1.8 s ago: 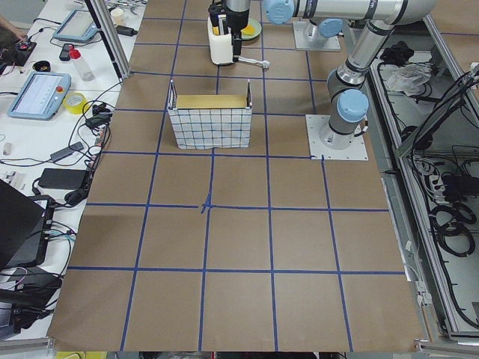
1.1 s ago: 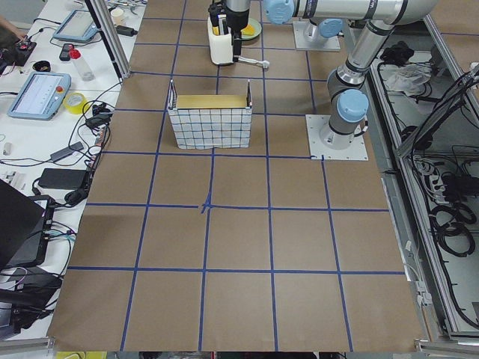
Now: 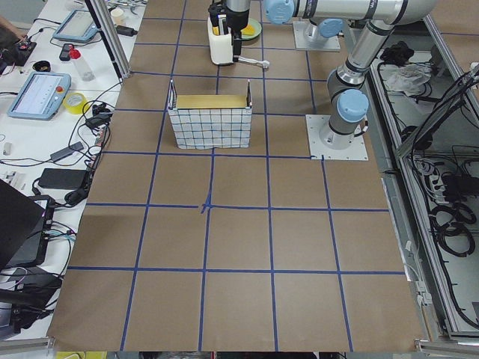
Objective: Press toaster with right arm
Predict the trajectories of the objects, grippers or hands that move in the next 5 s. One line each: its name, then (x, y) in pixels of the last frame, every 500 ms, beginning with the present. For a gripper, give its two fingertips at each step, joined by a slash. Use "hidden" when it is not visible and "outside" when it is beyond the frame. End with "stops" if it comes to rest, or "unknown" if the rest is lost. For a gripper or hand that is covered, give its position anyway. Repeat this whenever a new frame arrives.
robot's right gripper: outside outside outside outside outside outside outside (209, 0)/(209, 0) (212, 7)/(212, 7) (213, 10)/(213, 10) (214, 13)/(214, 13)

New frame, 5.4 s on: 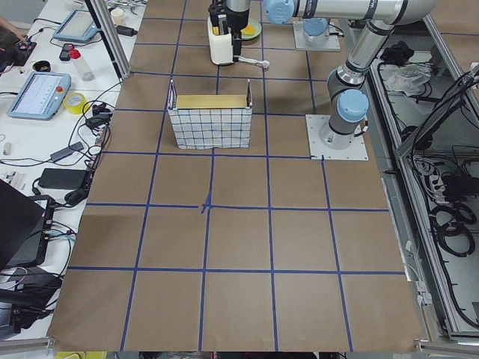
robot's right gripper: (214, 14)/(214, 14) (214, 16)/(214, 16) (214, 17)/(214, 17) (215, 19)/(215, 19) (216, 22)/(216, 22) (216, 23)/(216, 23) (216, 24)/(216, 24) (215, 21)/(215, 21) (214, 14)/(214, 14) (213, 4)/(213, 4) outside

